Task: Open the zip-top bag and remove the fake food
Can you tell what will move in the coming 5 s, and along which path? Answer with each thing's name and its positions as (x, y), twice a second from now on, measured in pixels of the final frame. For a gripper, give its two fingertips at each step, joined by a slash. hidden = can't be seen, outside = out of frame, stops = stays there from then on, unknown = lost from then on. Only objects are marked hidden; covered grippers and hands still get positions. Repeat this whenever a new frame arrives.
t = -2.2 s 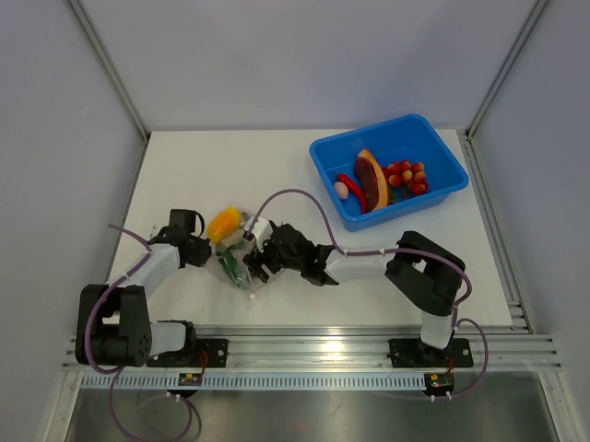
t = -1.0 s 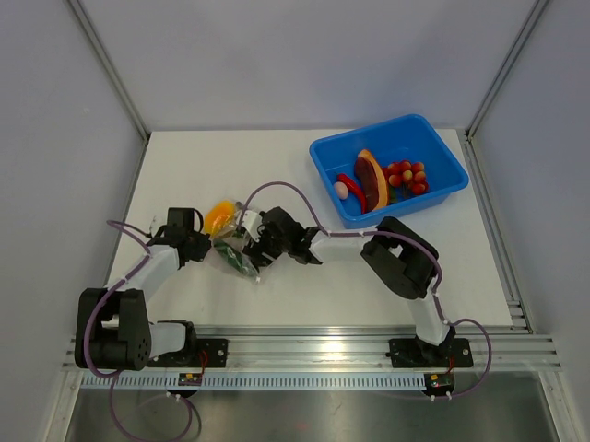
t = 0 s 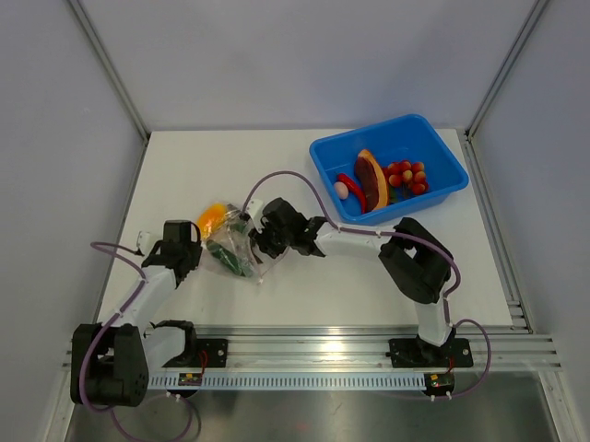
green chili pepper: (249, 235) (267, 225) (285, 215) (303, 206) (331, 189) (360, 171) (360, 191) (359, 198) hidden hidden (359, 197)
robot's right gripper: (262, 249)/(267, 241) (259, 247)/(266, 240) (275, 259)/(282, 252) (309, 228)/(318, 223) (352, 198)/(362, 197) (357, 190)/(366, 191) (352, 195)/(365, 197) (350, 189)/(367, 192) (336, 195)/(351, 194) (295, 225)/(307, 220) (288, 237)/(299, 232)

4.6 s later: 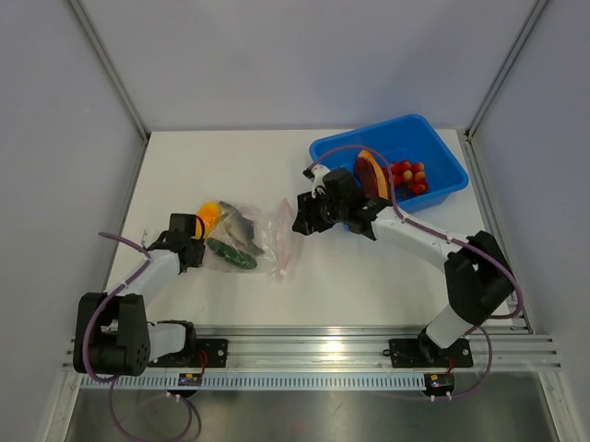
green cucumber: (231, 253) (231, 253) (232, 255) (232, 260) (234, 261) (237, 255) (238, 248) stops
robot's left gripper: (200, 252)/(200, 252) (199, 249)/(199, 249) (199, 245)/(199, 245) (203, 250)/(203, 250) (204, 251)/(204, 251) (206, 250)/(206, 250) (203, 249)/(205, 245) (205, 252)/(212, 234) (218, 251)/(225, 234) (224, 247)/(225, 243) (226, 244)/(226, 244)
robot's right gripper: (294, 228)/(306, 223) (284, 236)/(296, 231) (262, 259)/(272, 252) (249, 266)/(261, 255) (245, 271)/(256, 259) (255, 254)/(269, 243) (262, 235)/(279, 226) (262, 235)/(278, 226) (262, 238)/(279, 229) (262, 239)/(277, 230) (260, 246)/(274, 236)

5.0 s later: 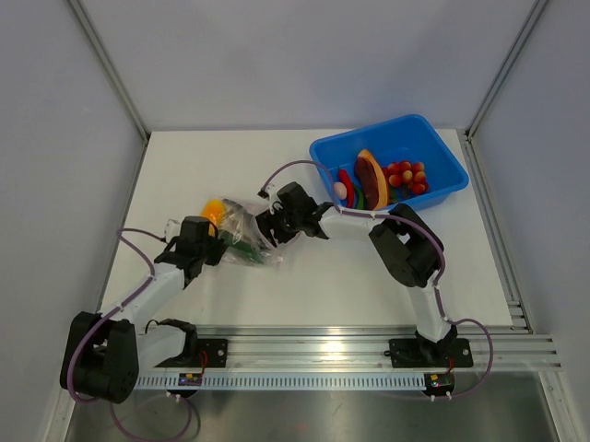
green cucumber: (242, 247) (246, 250) (248, 249) (253, 245) (255, 243) (260, 238) (263, 234) (267, 227) (271, 221) (277, 224) (289, 219)
grey toy fish: (245, 222) (250, 222) (254, 221) (259, 219) (260, 218) (256, 215) stops
yellow-orange toy fruit: (212, 215) (217, 216) (219, 217) (229, 212) (233, 210) (227, 213) (225, 212) (221, 210) (220, 208) stops
robot's left gripper: (226, 244)/(226, 244) (228, 250)/(228, 250) (232, 251)/(232, 251) (239, 247)/(239, 247) (241, 247)/(241, 247) (248, 248)/(248, 248) (243, 246)/(243, 246) (236, 246)/(236, 246) (232, 245)/(232, 245) (228, 245)/(228, 245) (222, 244)/(222, 244)
robot's right gripper: (260, 246)/(274, 236) (257, 256)/(268, 245) (257, 258)/(269, 246) (256, 260)/(267, 248) (253, 259)/(266, 246) (250, 253)/(262, 243) (256, 246)/(268, 238) (261, 236)/(273, 228) (267, 227)/(278, 220) (267, 232)/(278, 226) (276, 237)/(286, 231)

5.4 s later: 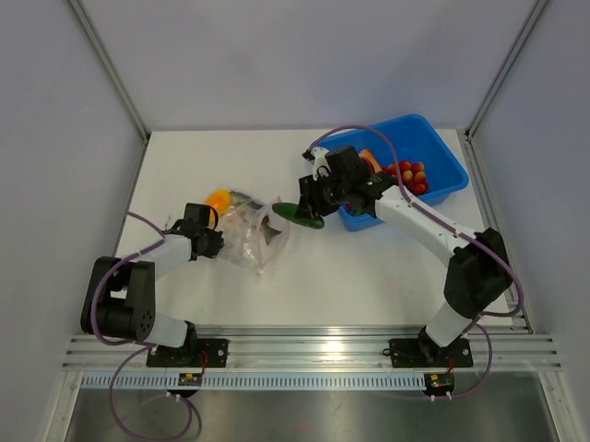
green cucumber: (298, 215) (344, 192) (365, 187) (362, 191) hidden (360, 192) stops
robot's right gripper: (298, 216)/(308, 211) (347, 190)/(360, 190) (366, 188)/(379, 191) (360, 187)/(381, 193) (328, 191)/(350, 190) (282, 226)/(297, 215) (273, 238)/(290, 225) (272, 236)/(292, 222) (265, 234)/(282, 219) (269, 231)/(279, 222) (276, 227)/(276, 227)

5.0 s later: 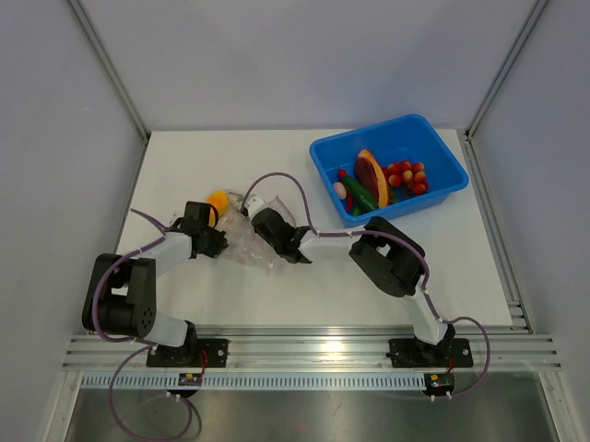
grey toy fish: (249, 214) (250, 217) (251, 223) (262, 226) (289, 215) (315, 189) (368, 168) (399, 169) (402, 176) stops
robot's right gripper: (275, 227)/(275, 227) (274, 233)/(274, 233) (272, 239)/(272, 239) (283, 245)/(283, 245) (308, 226)/(308, 226) (331, 213)/(331, 213) (364, 189)/(364, 189) (387, 181)/(387, 181) (377, 175)/(391, 179) (366, 174)/(381, 179) (320, 196)/(338, 196)

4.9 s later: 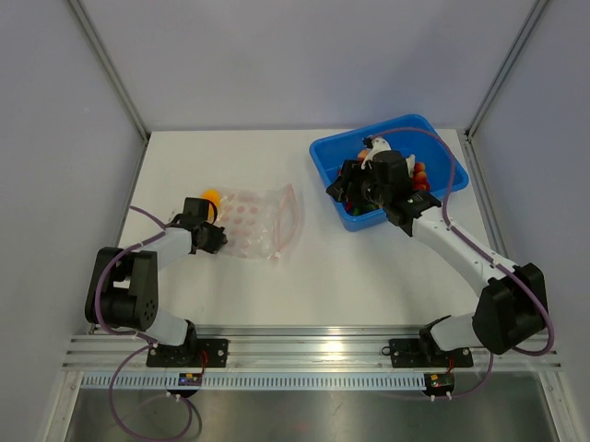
yellow-orange toy fruit: (209, 204) (210, 204) (210, 204) (209, 203) (207, 204) (206, 204) (210, 204) (214, 204) (218, 203) (227, 201) (243, 203)
robot's left gripper: (225, 241)/(225, 241) (222, 239)/(222, 238) (217, 243)/(225, 230) (194, 231)/(210, 208) (180, 255)/(188, 227) (181, 258)/(184, 232) (178, 255)/(185, 228) (181, 238)/(193, 215) (197, 235)/(204, 222) (200, 221)/(200, 221) (193, 212)/(193, 212)
robot's right gripper: (328, 190)/(346, 191) (297, 211)/(315, 209) (289, 218)/(307, 215) (284, 220)/(302, 218) (276, 226)/(284, 225) (279, 226)/(279, 226) (291, 224)/(291, 224) (298, 225)/(298, 225) (297, 224)/(297, 224) (295, 225)/(295, 225) (296, 229)/(296, 229)

